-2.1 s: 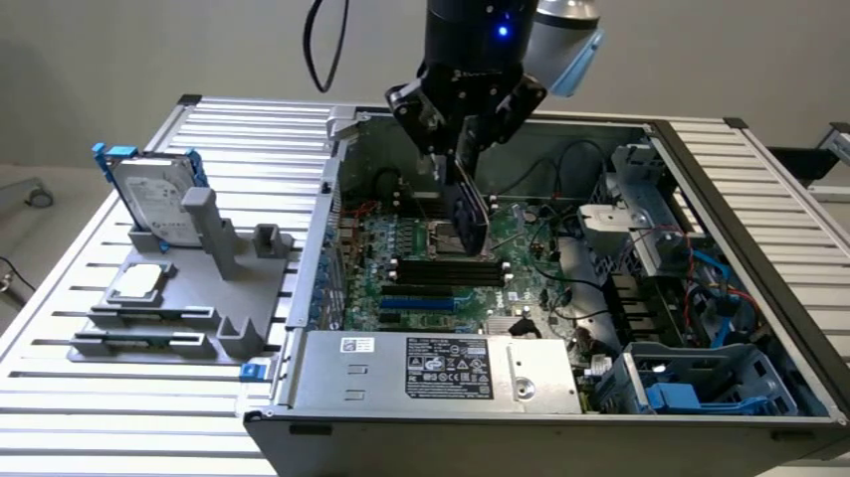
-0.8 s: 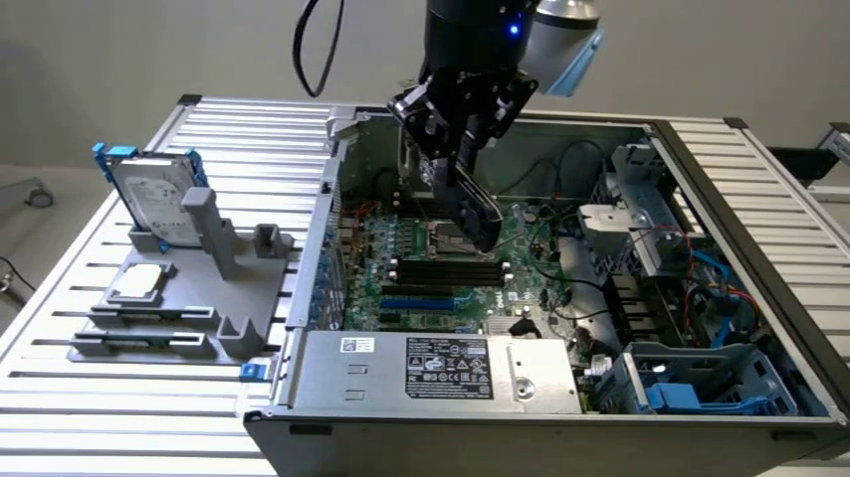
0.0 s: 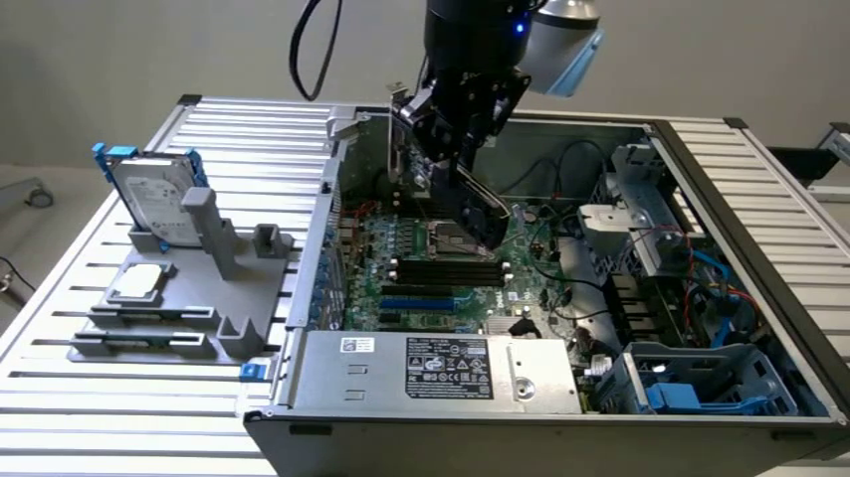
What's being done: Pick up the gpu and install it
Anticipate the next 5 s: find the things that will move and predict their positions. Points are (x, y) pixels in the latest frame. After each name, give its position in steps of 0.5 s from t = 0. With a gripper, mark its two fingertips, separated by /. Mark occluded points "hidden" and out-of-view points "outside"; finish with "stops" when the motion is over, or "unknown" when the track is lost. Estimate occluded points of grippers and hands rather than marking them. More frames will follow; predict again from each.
graphics card with black cooler: (452, 188) (449, 187) (447, 187) (445, 187) (443, 188) (442, 188) (441, 189) (440, 191) (439, 194) (438, 198) (437, 203)
gripper: (456, 174)/(444, 180) (455, 174)/(444, 181) (454, 174)/(444, 182) (453, 175)/(444, 184) (452, 175)/(444, 185) (451, 176)/(444, 186) (449, 176)/(445, 187) (448, 178)/(445, 188) (447, 180)/(446, 191) (446, 185)/(446, 196) (444, 190)/(446, 202)

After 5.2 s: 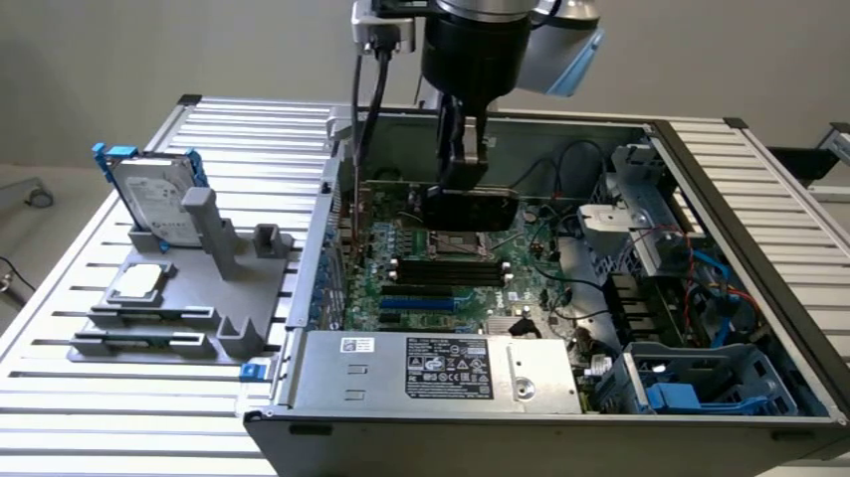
graphics card with black cooler: (437, 205) (437, 207) (436, 208) (436, 209) (435, 218) (432, 228) (430, 237) (428, 244) (426, 250) (425, 255) (424, 261)
gripper: (444, 192)/(446, 203) (444, 192)/(446, 204) (443, 194)/(445, 206) (443, 195)/(445, 207) (442, 205)/(444, 217) (441, 216)/(443, 229) (436, 224)/(438, 236) (434, 230)/(436, 243) (434, 236)/(435, 249) (433, 242)/(434, 255) (432, 248)/(433, 260)

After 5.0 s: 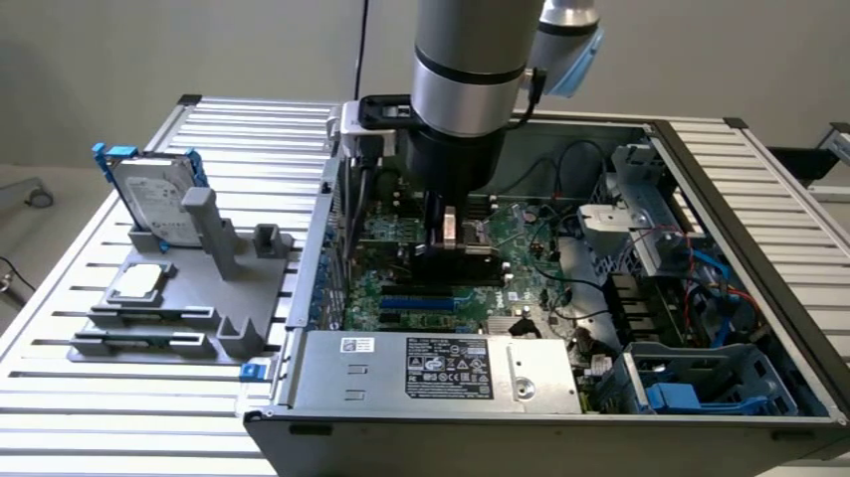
graphics card with black cooler: (424, 261) (423, 267) (422, 272) (421, 275) (419, 278) stops
gripper: (432, 248)/(433, 260) (431, 255)/(432, 267) (430, 260)/(431, 272) (430, 262)/(431, 274) (427, 266)/(428, 278) stops

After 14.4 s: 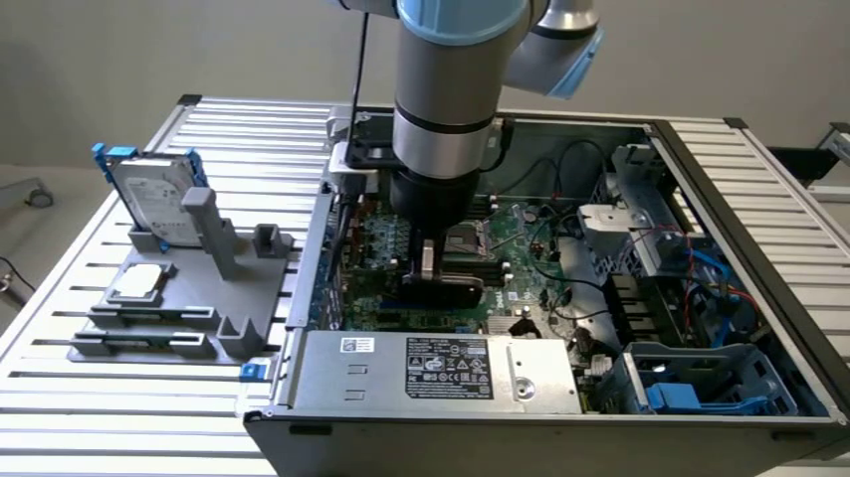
gripper: (419, 277)/(419, 289) (419, 279)/(419, 290) (419, 278)/(419, 290) (419, 271)/(419, 290) (420, 256)/(420, 289) (420, 247)/(420, 282) (420, 247)/(420, 272) (419, 255)/(419, 262) (416, 258)/(416, 258) stops

